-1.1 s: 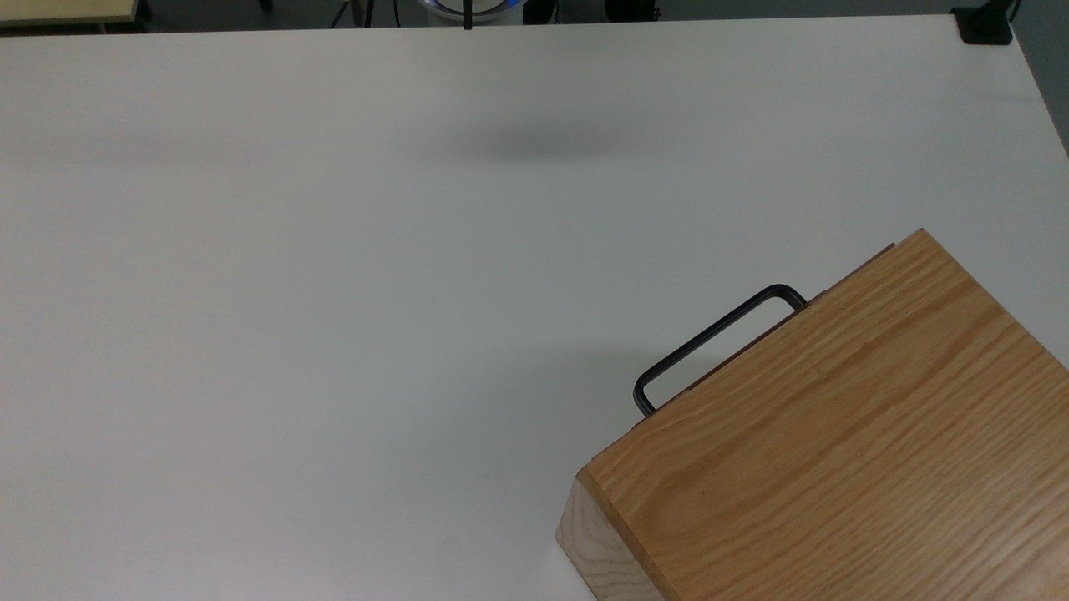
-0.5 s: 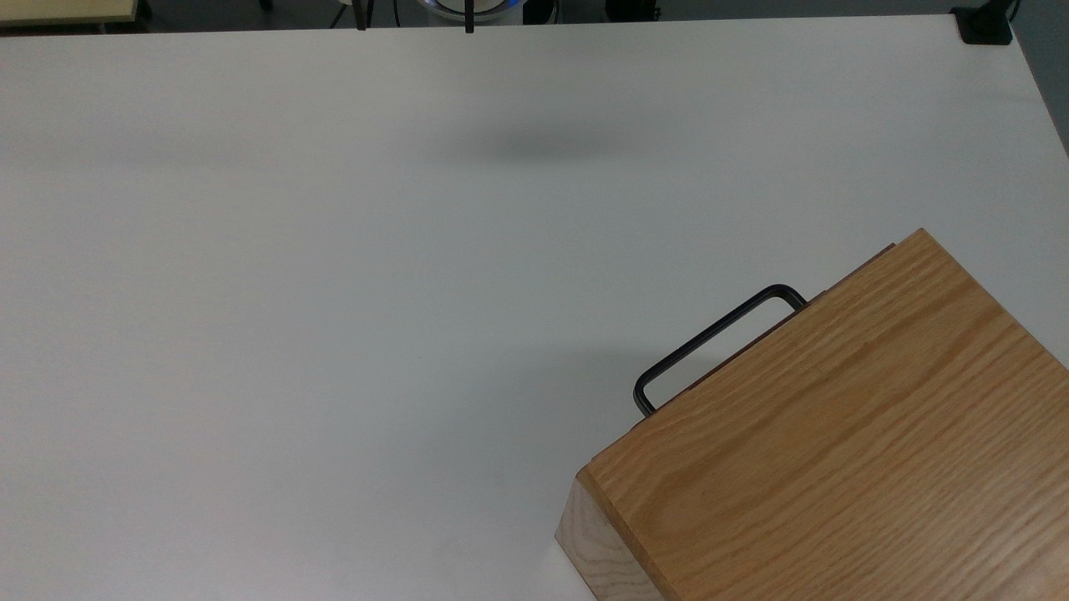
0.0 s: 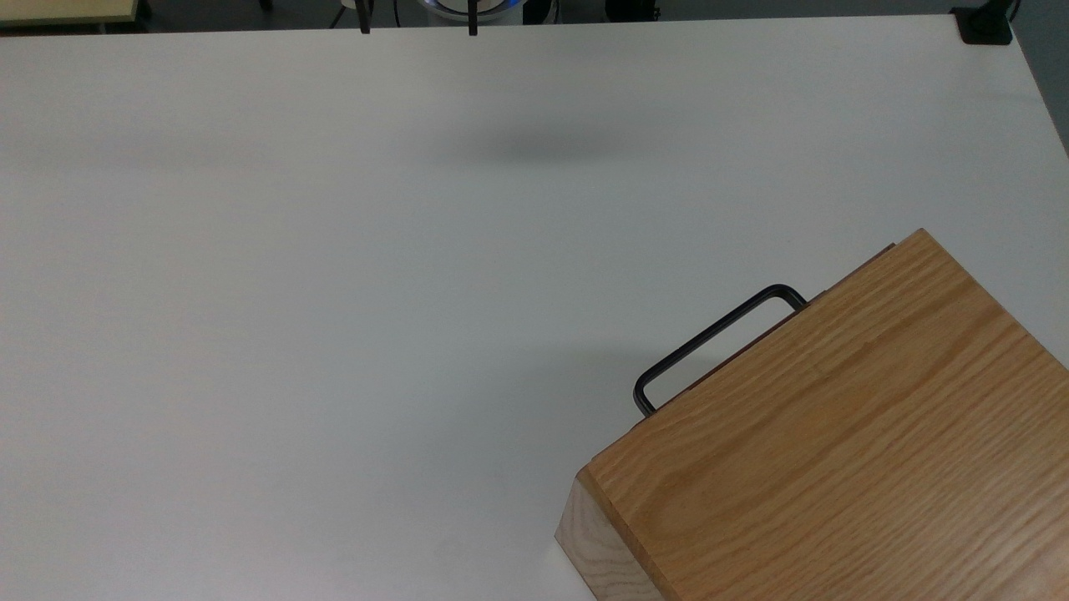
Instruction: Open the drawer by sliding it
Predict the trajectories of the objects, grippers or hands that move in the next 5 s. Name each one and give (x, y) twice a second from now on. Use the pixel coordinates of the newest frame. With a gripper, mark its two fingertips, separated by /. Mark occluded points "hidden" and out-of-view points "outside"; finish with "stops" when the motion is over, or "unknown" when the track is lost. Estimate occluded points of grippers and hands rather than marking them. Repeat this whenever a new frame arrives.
wooden drawer with black handle: (830, 487) (830, 487) (830, 487) (830, 487) (830, 487) (827, 484) (802, 456) (725, 369) (664, 302) (643, 279) (643, 279)
gripper: (375, 31)/(472, 33) (426, 47)/(521, 59) (502, 144)/(566, 169) (626, 262)/(666, 278) (685, 322)/(720, 334) (699, 353)/(716, 359) (686, 338)/(696, 342) (602, 240)/(612, 245) (535, 168)/(544, 174) (461, 130)/(507, 169) (397, 23)/(455, 63)

